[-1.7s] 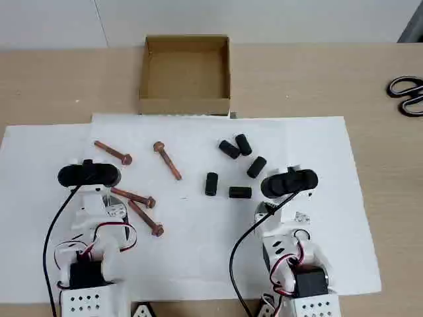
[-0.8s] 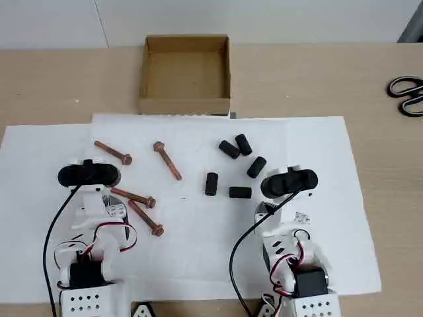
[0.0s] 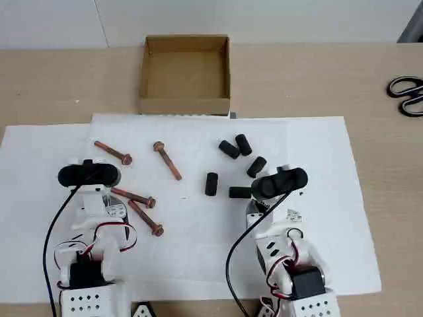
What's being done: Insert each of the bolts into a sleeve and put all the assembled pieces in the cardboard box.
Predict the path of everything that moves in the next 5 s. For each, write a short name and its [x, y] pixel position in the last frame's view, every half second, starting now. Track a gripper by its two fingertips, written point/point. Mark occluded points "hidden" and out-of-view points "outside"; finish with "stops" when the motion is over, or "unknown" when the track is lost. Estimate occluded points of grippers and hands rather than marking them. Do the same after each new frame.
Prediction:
left gripper: [104, 193]/[109, 193] [102, 190]/[108, 191] [98, 181]/[104, 182] [92, 167]/[98, 168] [88, 162]/[97, 162] [86, 173]/[102, 170] [85, 182]/[107, 175] [86, 180]/[109, 174] [90, 177]/[113, 173] [94, 174]/[118, 171] [94, 174]/[119, 170]
right gripper: [252, 201]/[257, 199] [253, 197]/[259, 195] [253, 187]/[259, 185] [252, 173]/[260, 172] [252, 160]/[263, 161] [254, 155]/[272, 161] [255, 160]/[275, 166] [253, 157]/[273, 163] [250, 157]/[270, 164] [246, 158]/[268, 164] [246, 160]/[267, 166]

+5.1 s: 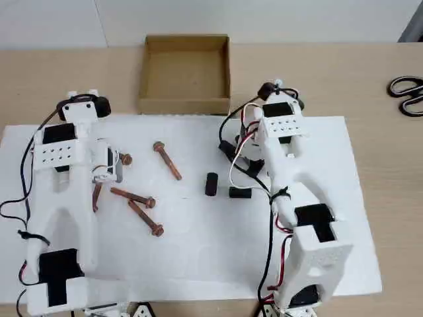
copper bolt: [167, 160] [167, 160] [167, 160] [167, 160] [167, 160] [167, 160] [167, 160] [167, 160] [167, 160] [167, 161] [170, 135]
black sleeve: [256, 167] [258, 170] [267, 174] [275, 179] [283, 184] [283, 184] [283, 184] [283, 184] [283, 184] [283, 184] hidden
left gripper: [94, 174]/[119, 170] [94, 173]/[119, 170] [100, 166]/[123, 160] [105, 158]/[127, 151] [110, 151]/[131, 142] [129, 150]/[150, 142] [149, 149]/[169, 141] [152, 157]/[170, 151] [153, 158]/[170, 153] [159, 161]/[169, 157] [164, 131]/[173, 128]
right gripper: [247, 160]/[266, 167] [251, 166]/[266, 173] [259, 170]/[274, 177] [267, 174]/[283, 180] [276, 178]/[291, 184] [276, 178]/[291, 184] [276, 178]/[291, 184] [276, 178]/[291, 184] [276, 178]/[291, 184] [276, 178]/[291, 184] [273, 165]/[289, 169]

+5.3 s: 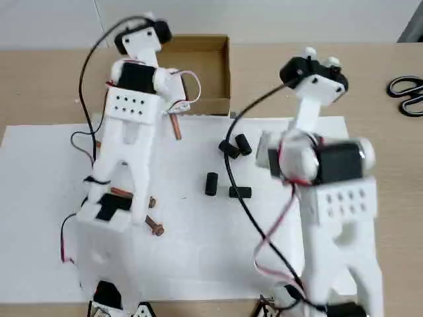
copper bolt: [172, 119] [173, 103] [162, 125] [157, 148] [166, 162] [178, 173] [190, 187] [193, 192] [196, 197] [205, 201] [224, 178]
black sleeve: hidden [285, 180] hidden hidden [201, 191] [197, 195] hidden hidden [195, 197] hidden hidden
left gripper: [167, 113]/[175, 110] [163, 92]/[173, 89] [152, 118]/[165, 116] [146, 142]/[160, 138] [154, 158]/[168, 152] [165, 166]/[180, 161] [177, 180]/[191, 176] [180, 185]/[196, 190] [178, 186]/[197, 201] [165, 176]/[186, 193] [136, 172]/[142, 169]
right gripper: [271, 157]/[287, 160] [269, 189]/[286, 188] [232, 205]/[247, 196] [204, 197]/[218, 187] [193, 196]/[208, 186] [189, 201]/[204, 191] [191, 203]/[205, 192] [190, 204]/[204, 192] [189, 205]/[204, 194] [195, 204]/[210, 194] [212, 182]/[228, 173]

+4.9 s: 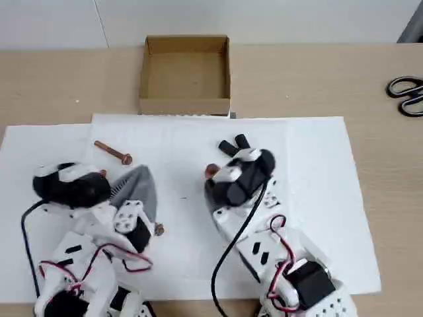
copper bolt: [222, 187] [231, 143] [219, 82] [211, 66] [206, 76] stops
black sleeve: hidden [229, 145] [218, 82] [211, 65] hidden [208, 81] stops
black sleeve: [243, 145] hidden [243, 145] hidden hidden [243, 145] [243, 145] [244, 145] [245, 146] [245, 146] [264, 156]
left gripper: [139, 168]/[145, 165] [124, 188]/[130, 186] [125, 186]/[130, 185] [126, 185]/[131, 184] [126, 185]/[131, 184] [126, 185]/[131, 184] [126, 185]/[131, 184] [126, 185]/[131, 184] [126, 185]/[131, 184] [126, 185]/[131, 184] [116, 169]/[122, 169]
right gripper: [210, 190]/[225, 181] [221, 149]/[237, 143] [211, 86]/[225, 81] [204, 69]/[218, 64] [202, 77]/[221, 71] [211, 94]/[231, 91] [225, 129]/[247, 129] [229, 134]/[249, 134] [233, 140]/[251, 139] [237, 146]/[252, 143] [256, 154]/[272, 153]

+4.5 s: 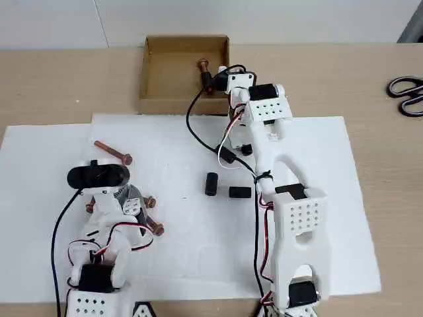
black sleeve: [245, 146] [264, 156] [283, 166] [295, 172] hidden hidden hidden hidden hidden hidden hidden
left gripper: [126, 185]/[131, 184] [116, 169]/[122, 169] [106, 154]/[114, 153] [99, 148]/[108, 149] [95, 158]/[107, 161] [94, 155]/[100, 172] [96, 142]/[98, 162] [100, 139]/[98, 158] [106, 140]/[105, 157] [108, 141]/[107, 162] [111, 143]/[110, 165]
right gripper: [237, 146]/[252, 143] [256, 154]/[272, 153] [275, 161]/[291, 164] [289, 175]/[305, 180] [296, 198]/[311, 204] [299, 207]/[314, 214] [299, 207]/[314, 214] [297, 208]/[313, 215] [297, 205]/[313, 211] stops

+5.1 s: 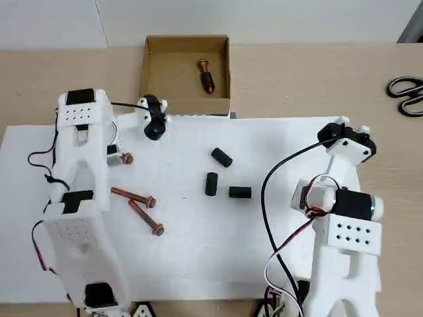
copper bolt: [113, 155] [115, 155] [116, 156] [117, 156] [117, 157] [116, 157] hidden [135, 108] [146, 132] [147, 154] [157, 164]
black sleeve: hidden hidden hidden hidden hidden hidden hidden [248, 178] [225, 184] [218, 189] [206, 193]
left gripper: [111, 144]/[110, 165] [114, 146]/[114, 164] [118, 148]/[117, 163] [120, 150]/[120, 162] [120, 151]/[121, 161] [121, 147]/[123, 155] [123, 120]/[127, 127] [133, 94]/[142, 98] [137, 116]/[149, 114] [134, 141]/[148, 135] [143, 152]/[157, 145]
right gripper: [297, 203]/[313, 208] [297, 203]/[313, 208] [297, 203]/[313, 208] [297, 203]/[313, 208] [297, 203]/[313, 208] [293, 201]/[309, 205] [274, 191]/[291, 192] [240, 184]/[256, 179] [218, 191]/[233, 183] [211, 196]/[226, 186] [199, 198]/[214, 188]

